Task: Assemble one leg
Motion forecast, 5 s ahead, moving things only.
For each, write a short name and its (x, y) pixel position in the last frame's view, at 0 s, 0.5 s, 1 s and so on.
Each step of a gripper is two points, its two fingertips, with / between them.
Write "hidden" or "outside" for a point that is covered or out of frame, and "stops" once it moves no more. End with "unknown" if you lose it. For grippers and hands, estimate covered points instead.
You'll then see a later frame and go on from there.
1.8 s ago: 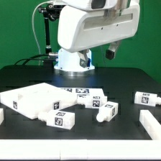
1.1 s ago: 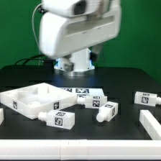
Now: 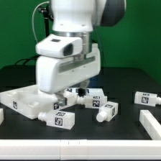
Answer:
white table leg with tags: (57, 119) (57, 120) (57, 121) (45, 123) (33, 125) (28, 126) stops
gripper: (65, 105)/(81, 97) (56, 116)/(71, 108) (54, 124)/(67, 117) (54, 123)/(61, 118) (24, 128)/(32, 123) (22, 130)/(37, 121) (59, 109)/(77, 102) (78, 102)/(102, 97) (82, 102)/(107, 99) (91, 105)/(117, 104) (94, 111)/(119, 112)

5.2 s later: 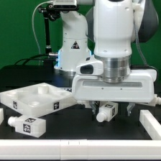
white table leg with tags: (108, 112) (112, 106) (114, 95) (114, 80) (122, 91) (120, 96) stops
gripper: (99, 114)/(124, 115) (105, 114)/(120, 115) (109, 86)/(120, 86) (109, 82)/(120, 82) (118, 92)/(127, 92) (117, 98)/(126, 98) (104, 90)/(125, 90) (82, 79)/(104, 78) (73, 89)/(94, 86) (68, 89)/(88, 86) (79, 88)/(97, 84)

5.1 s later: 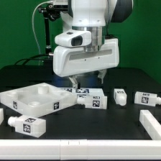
white table leg with tags: (93, 102) (93, 102) (93, 102) (93, 102) (93, 101) (91, 97) stops
gripper: (79, 88)/(97, 84) (96, 96)/(108, 91) (94, 101)/(105, 95) (89, 107)/(100, 101) (93, 102)/(98, 100) (89, 99)/(94, 96) (87, 99)/(95, 95) (63, 82)/(76, 77) (35, 78)/(51, 73) (22, 85)/(40, 80) (5, 103)/(25, 96)

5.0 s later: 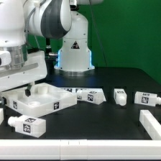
white square tabletop: (38, 100) (38, 100) (41, 98) (70, 103) (98, 110) (114, 122) (110, 119) (117, 125) (119, 128) stops
gripper: (5, 103)/(25, 96) (6, 106)/(21, 101) (12, 104)/(14, 103) (21, 92)/(23, 92) (57, 104)/(60, 104) (70, 116)/(73, 116) (68, 110)/(70, 110) (74, 120)/(77, 120) (78, 124)/(81, 125) (67, 115)/(92, 117) (67, 101)/(94, 102)

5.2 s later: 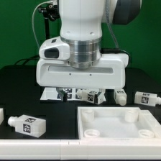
gripper: (67, 101)/(94, 102) (80, 91)/(106, 91) (83, 90)/(107, 90) (92, 87)/(114, 86) (98, 88)/(116, 86) (96, 88)/(110, 84) (99, 87)/(112, 83) (95, 87)/(108, 83) (90, 91)/(104, 87) (86, 98)/(100, 94) (89, 98)/(97, 95)

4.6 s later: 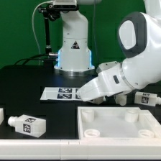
white table leg with tags: (91, 96) (91, 96) (94, 84) (96, 77) (112, 70) (121, 72) (132, 76) (136, 85) (143, 100) (150, 113) (149, 116)
gripper: (86, 99)/(100, 94) (90, 97)/(96, 96) (93, 84)/(100, 82) (93, 75)/(102, 74) (108, 68)/(119, 67) (116, 63)/(129, 63) (127, 69)/(141, 68) (131, 72)/(145, 72) (134, 92)/(148, 92) (145, 103)/(159, 103) (142, 108)/(156, 107)

